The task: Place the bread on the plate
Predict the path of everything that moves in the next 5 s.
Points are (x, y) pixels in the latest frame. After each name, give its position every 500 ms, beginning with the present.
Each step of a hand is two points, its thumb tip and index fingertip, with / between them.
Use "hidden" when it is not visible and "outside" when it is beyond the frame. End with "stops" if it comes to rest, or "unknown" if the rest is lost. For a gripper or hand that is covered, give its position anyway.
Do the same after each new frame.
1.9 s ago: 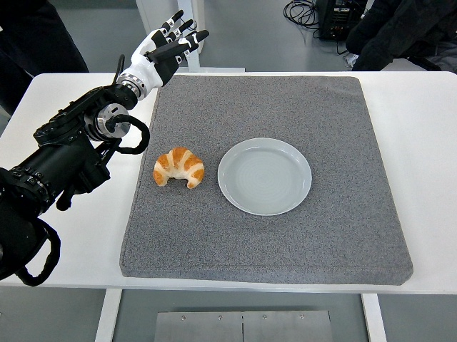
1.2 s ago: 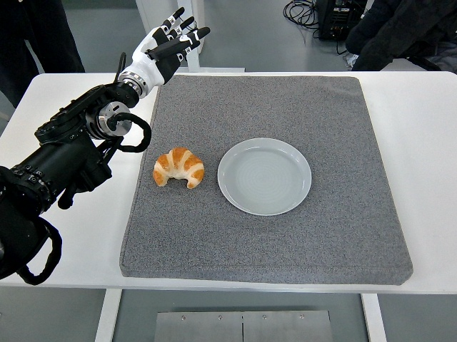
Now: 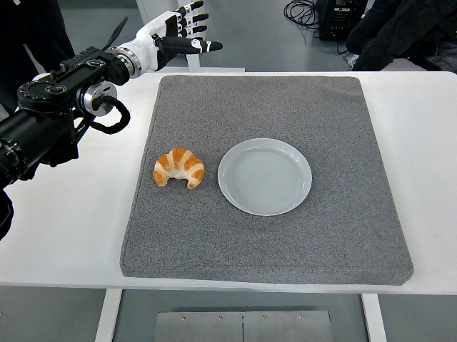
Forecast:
croissant: (179, 167) (179, 167) (179, 167) (179, 167) (178, 167) (178, 167) (178, 167) (179, 165) (179, 163) (182, 141) (192, 73)
white and black robot hand: (222, 46)/(203, 3) (230, 110)/(239, 49) (199, 144)/(228, 85) (175, 158)/(219, 105) (161, 180)/(209, 134) (168, 180)/(212, 134) (174, 179)/(214, 135) (181, 178)/(212, 144) (184, 175)/(206, 153) (188, 151)/(208, 135) (198, 87)/(220, 67)

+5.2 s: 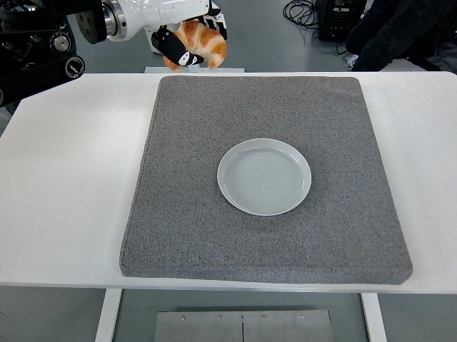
croissant: (196, 44) (196, 31) (247, 53) (311, 78) (323, 100) (285, 147) (273, 165) (266, 172) (264, 173) (265, 171) (265, 170)
white and black robot hand: (203, 60)/(226, 38) (203, 47)/(227, 25) (254, 70)/(279, 50) (316, 93)/(344, 75) (327, 114)/(356, 99) (288, 157)/(313, 146) (276, 174)/(300, 165) (270, 181)/(292, 171) (265, 183)/(295, 168) (262, 176)/(314, 142) (277, 124)/(325, 64)

